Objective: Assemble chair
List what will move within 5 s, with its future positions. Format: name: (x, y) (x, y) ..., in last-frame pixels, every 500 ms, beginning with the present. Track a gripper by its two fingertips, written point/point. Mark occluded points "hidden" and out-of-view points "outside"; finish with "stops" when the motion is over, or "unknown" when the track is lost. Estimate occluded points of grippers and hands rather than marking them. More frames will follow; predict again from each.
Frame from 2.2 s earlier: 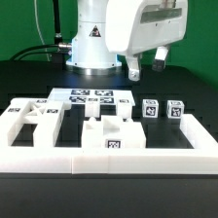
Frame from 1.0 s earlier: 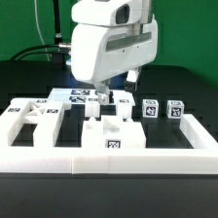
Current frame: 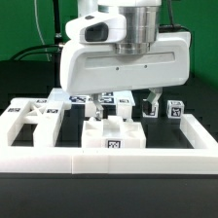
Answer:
white chair seat: (114, 136) (114, 136) (114, 136) (115, 137) (123, 140) (130, 142) (147, 143) (159, 142) stops
gripper: (106, 117)/(143, 113) (116, 129)/(155, 127) (115, 140)/(153, 138) (131, 139)/(138, 139) (134, 139)/(136, 139) (149, 142)/(151, 142) (173, 145)/(175, 144) (185, 143)/(187, 143) (167, 116)/(194, 114) (143, 103)/(180, 101) (122, 107)/(157, 104)

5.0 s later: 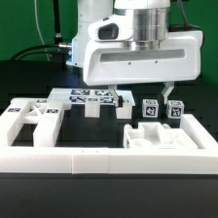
white chair leg with markers: (124, 108) (124, 108) (124, 108) (124, 108) (124, 108) (124, 108) (124, 108) (122, 108) (122, 102) (123, 94) (125, 85)
gripper: (122, 107)/(157, 104) (117, 108)/(150, 105) (111, 102)/(144, 100) (107, 103)/(140, 101) (104, 102)/(136, 101) (106, 101)/(137, 100) (106, 106)/(138, 104) (108, 107)/(135, 106) (114, 106)/(127, 105) (115, 83)/(130, 81) (117, 81)/(132, 79)

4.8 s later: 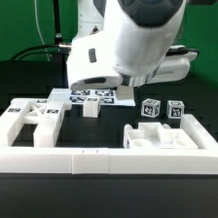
white chair leg with markers: (124, 89) (126, 79) (125, 84) (130, 75) (138, 78) (147, 83) (162, 92) (171, 98) (186, 106) (187, 107) (186, 110)
gripper: (116, 86)/(131, 85) (118, 75)/(134, 74) (115, 79)/(132, 78) (121, 65)/(139, 64) (131, 64)/(149, 64) (135, 70)/(154, 70) (152, 79)/(170, 78) (163, 87)/(182, 86) (175, 93)/(194, 91) (176, 96)/(195, 95) (179, 98)/(197, 96)

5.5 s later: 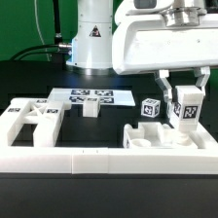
white chair leg with markers: (186, 113) (187, 116) (188, 119) (188, 122) stops
gripper: (176, 100)/(194, 99) (178, 101)/(196, 100) (178, 106)/(195, 104) (178, 108)/(195, 106) (167, 105)/(206, 102) (159, 88)/(200, 85) (155, 94)/(196, 90) (155, 94)/(195, 87) (160, 107)/(201, 99) (171, 111)/(211, 103) (181, 109)/(198, 105)

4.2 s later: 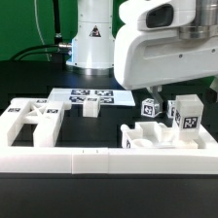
white chair seat: (159, 142) (159, 142) (159, 141) (167, 140) (169, 140) stops
white chair leg with markers: (187, 122) (188, 122) (189, 121) (195, 121) (194, 122) (194, 122) (194, 122) (195, 122) stops
gripper: (164, 109)/(205, 101) (177, 110)/(202, 105) (181, 109)/(199, 105) (187, 107)/(208, 107) (187, 105)/(206, 108) (187, 105)/(203, 110) (193, 104)/(199, 109) (192, 103)/(204, 112) (186, 103)/(216, 111) (181, 106)/outside (179, 110)/outside

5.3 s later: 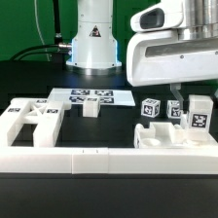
gripper: (189, 110)/(211, 108) (189, 110)/(210, 109) (191, 110)/(209, 111) (198, 109)/(207, 113) (200, 109)/(211, 116) (192, 108)/outside (180, 109)/outside (182, 111)/outside (185, 112)/outside (190, 115)/(214, 105) (204, 115)/(208, 105)

